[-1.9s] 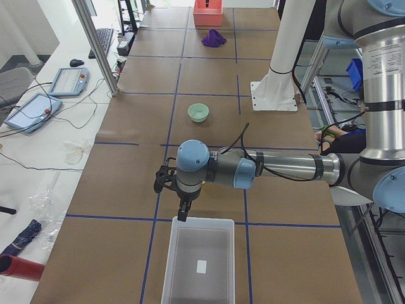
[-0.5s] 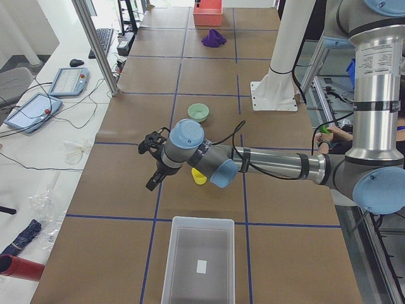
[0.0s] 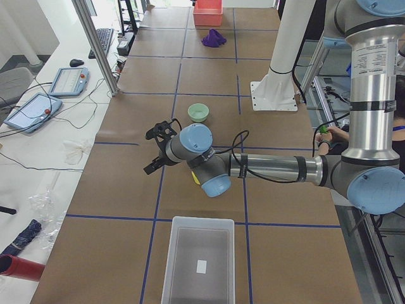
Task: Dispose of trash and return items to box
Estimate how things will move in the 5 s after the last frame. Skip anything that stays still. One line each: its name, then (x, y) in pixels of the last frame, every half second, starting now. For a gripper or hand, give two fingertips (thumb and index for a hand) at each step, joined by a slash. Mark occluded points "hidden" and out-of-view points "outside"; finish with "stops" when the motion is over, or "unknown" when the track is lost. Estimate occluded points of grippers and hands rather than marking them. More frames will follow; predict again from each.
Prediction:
yellow cup: (200, 175) (200, 175) (200, 175) (200, 175) (200, 176) (198, 181) (192, 191) (185, 218) (191, 231) (203, 238) (210, 243)
robot's left gripper: (150, 169)/(167, 156) (170, 174)/(180, 159) (190, 183)/(195, 170) (197, 182)/(200, 171) (200, 179)/(200, 176) (200, 178)/(200, 177) (188, 197)/(189, 197) (179, 224)/(179, 224) (184, 239)/(184, 238) (200, 241)/(201, 240) (206, 247)/(210, 242)

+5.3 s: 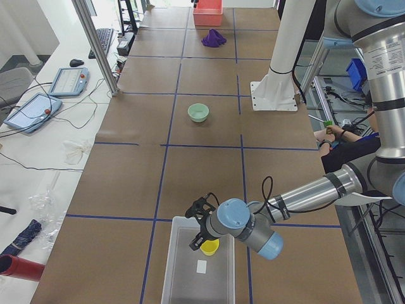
purple cloth: (214, 39) (214, 39) (214, 39) (214, 39) (213, 36) (213, 33) (211, 25) (210, 17) (209, 12) stops
robot's left gripper: (194, 243)/(206, 231) (171, 214)/(187, 199) (163, 201)/(180, 187) (161, 199)/(178, 185) (161, 199)/(178, 185) (161, 198)/(178, 184) (162, 197)/(178, 182) (162, 197)/(177, 181) (163, 178)/(176, 162) (174, 143)/(182, 127) (192, 124)/(195, 110)
robot's right gripper: (196, 10)/(193, 5) (195, 19)/(191, 15) (204, 34)/(200, 28) (214, 38)/(210, 35) (213, 38)/(212, 38) (210, 27)/(209, 27) (204, 0)/(203, 0) outside outside (201, 2)/outside (200, 4)/outside

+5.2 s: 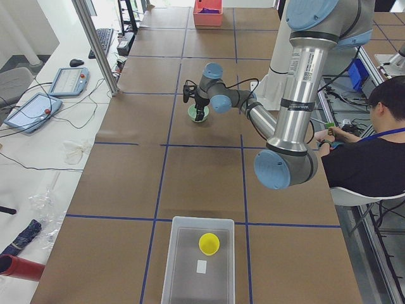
light green bowl: (198, 113) (198, 113) (196, 110) (193, 107) (188, 138) (182, 182) (182, 224) (198, 257) (204, 273) (204, 278) (204, 282)
robot's left gripper: (197, 121)/(197, 109) (200, 124)/(199, 115) (200, 119)/(200, 119) (197, 113)/(197, 113) (175, 126)/(175, 126) (165, 176)/(166, 175) (167, 235)/(168, 235) (185, 271)/(185, 271) (199, 284)/(201, 280) (186, 279)/(199, 262) (166, 227)/(180, 206)

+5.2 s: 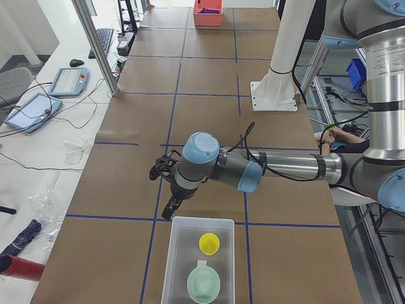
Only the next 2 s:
human hand on the right: (332, 130)/(329, 127) (337, 129)/(334, 126) (342, 127)/(338, 124) stops
robot's left gripper: (168, 217)/(181, 197) (193, 232)/(203, 210) (203, 237)/(209, 213) (200, 234)/(206, 210) (199, 233)/(205, 210)
robot's right gripper: (200, 5)/(198, 1) (205, 9)/(204, 4) stops

